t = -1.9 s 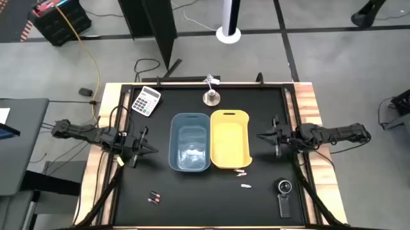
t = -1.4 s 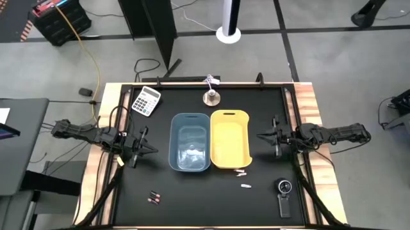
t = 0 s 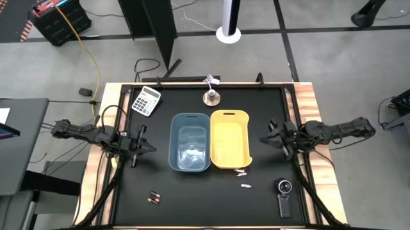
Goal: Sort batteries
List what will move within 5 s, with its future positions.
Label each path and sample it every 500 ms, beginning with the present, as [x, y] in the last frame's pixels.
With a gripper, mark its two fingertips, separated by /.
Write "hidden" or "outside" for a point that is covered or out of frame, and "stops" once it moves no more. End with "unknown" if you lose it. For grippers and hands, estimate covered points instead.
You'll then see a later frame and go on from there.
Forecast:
right gripper: [259, 139]/[259, 141] [256, 142]/[256, 144] [250, 167]/[250, 172] [243, 191]/[243, 201] [243, 188]/[244, 197] [244, 184]/[244, 193] [244, 183]/[245, 190] [245, 184]/[245, 188] [245, 185]/[245, 188] [241, 190]/[241, 194] [235, 164]/[235, 168]

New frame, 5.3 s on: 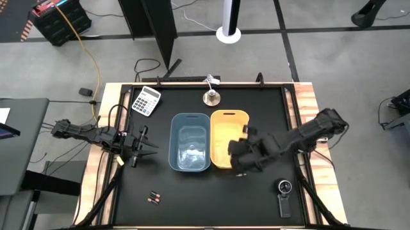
left gripper: [159, 147]/[158, 153] [160, 154]/[158, 159] [160, 160]/[158, 166] [159, 173]/[156, 178] [156, 190]/[152, 195] [157, 192]/[153, 197] [157, 192]/[154, 197] [156, 192]/[154, 197] [156, 192]/[154, 197] [157, 191]/[155, 196] [157, 190]/[156, 194]
right gripper: [231, 148]/[232, 152] [234, 145]/[234, 151] [238, 141]/[237, 150] stops

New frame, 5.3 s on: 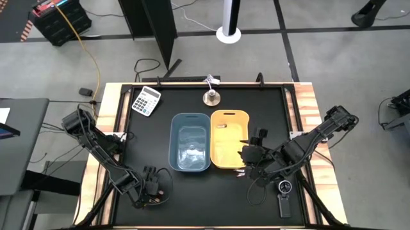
black and copper battery: [158, 192] [158, 192] [158, 192] [158, 187] [168, 171] [177, 154] [181, 151] [185, 148] [187, 144] [186, 140] [186, 134]
left gripper: [158, 190]/[156, 193] [158, 190]/[156, 193] [158, 190]/[156, 193] [157, 185]/[156, 188] [168, 169]/[167, 172] [177, 152]/[176, 155] [180, 144]/[179, 150] [183, 136]/[183, 144] [182, 130]/[182, 140] [171, 136]/[171, 146] [169, 140]/[168, 150]
right gripper: [240, 141]/[238, 152] [240, 141]/[238, 152] [240, 141]/[238, 152] [240, 141]/[238, 152] [240, 141]/[238, 152] [240, 141]/[238, 152] [242, 155]/[242, 166] [245, 169]/[245, 181] [246, 182]/[245, 193] [242, 183]/[240, 193] [253, 174]/[250, 183]

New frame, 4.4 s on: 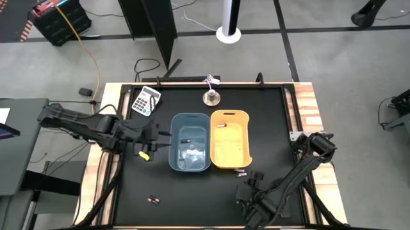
silver battery: [242, 174] [242, 174] [242, 174] [241, 176] [240, 178] [240, 179] [238, 186] [234, 183] [229, 159] [219, 148] [217, 146]
black and copper battery: [186, 141] [186, 135] [186, 128] stops
left gripper: [172, 135]/[171, 145] [169, 140]/[168, 150] [169, 140]/[168, 150] [169, 140]/[168, 150] [169, 140]/[168, 150] [169, 140]/[168, 150] [165, 142]/[164, 152] [163, 147]/[161, 156] [162, 151]/[159, 159] [159, 160]/[156, 168] [158, 174]/[155, 182]
right gripper: [239, 185]/[238, 195] [254, 174]/[252, 183] [245, 172]/[244, 181] [243, 172]/[242, 181] [241, 174]/[240, 181] [241, 177]/[240, 181] [239, 184]/[239, 187] [235, 181]/[235, 185] [232, 159]/[232, 163] [228, 153]/[228, 160] [228, 152]/[227, 161]

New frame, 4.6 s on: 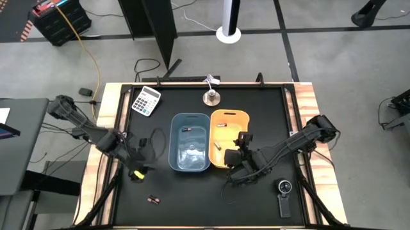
black and copper battery: [154, 199] [154, 199] [154, 199] [154, 199] [154, 199] hidden hidden hidden hidden [170, 155] [182, 149]
left gripper: [158, 162]/[155, 169] [158, 178]/[154, 185] [158, 194]/[154, 200] [157, 194]/[154, 201] [156, 195]/[154, 201] [156, 195]/[154, 200] [156, 195]/[155, 199] [156, 195]/[155, 199] [160, 180]/[158, 183] [170, 152]/[169, 157] [180, 142]/[179, 151]
right gripper: [227, 151]/[227, 160] [228, 152]/[227, 161] [228, 153]/[227, 162] [228, 153]/[227, 162] [227, 153]/[227, 162] [227, 153]/[227, 162] [227, 153]/[227, 162] [227, 153]/[227, 162] [228, 154]/[227, 163] [230, 160]/[229, 169] [235, 173]/[234, 182]

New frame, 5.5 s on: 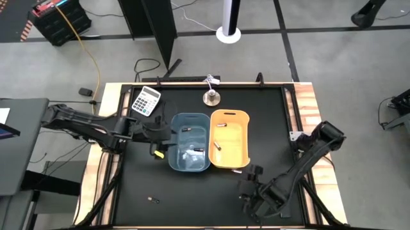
silver battery: [236, 171] [236, 171] [236, 171] [236, 171] [236, 172] [236, 178] [233, 188] [224, 182] [228, 160] [231, 143] [229, 147]
left gripper: [177, 134]/[177, 144] [174, 134]/[173, 145] [172, 135]/[172, 146] [172, 135]/[172, 147] [172, 136]/[172, 147] [171, 138]/[171, 149] [171, 140]/[170, 151] [170, 142]/[169, 154] [162, 158]/[159, 167] [156, 172]/[152, 181] [155, 184]/[151, 192]
right gripper: [240, 181]/[239, 190] [248, 178]/[245, 185] [242, 172]/[239, 179] [239, 170]/[236, 176] [238, 171]/[236, 175] [237, 176]/[236, 180] [235, 186]/[234, 190] [225, 180]/[225, 184] [230, 158]/[229, 162] [233, 140]/[233, 145] [232, 137]/[232, 145]

